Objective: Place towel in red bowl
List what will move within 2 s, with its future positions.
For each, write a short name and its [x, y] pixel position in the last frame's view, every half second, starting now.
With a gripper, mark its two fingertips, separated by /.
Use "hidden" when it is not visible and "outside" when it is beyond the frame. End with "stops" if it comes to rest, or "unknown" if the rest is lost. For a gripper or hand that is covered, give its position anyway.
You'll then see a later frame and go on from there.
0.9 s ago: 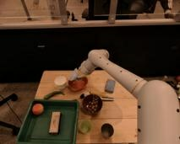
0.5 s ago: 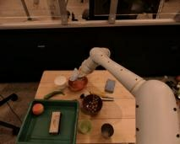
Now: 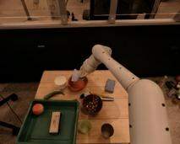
robot's right gripper: [80, 76]/[79, 75] [78, 78]/[78, 77] [79, 78]/[78, 78] [80, 80]/[77, 76] [84, 84]/[76, 72]

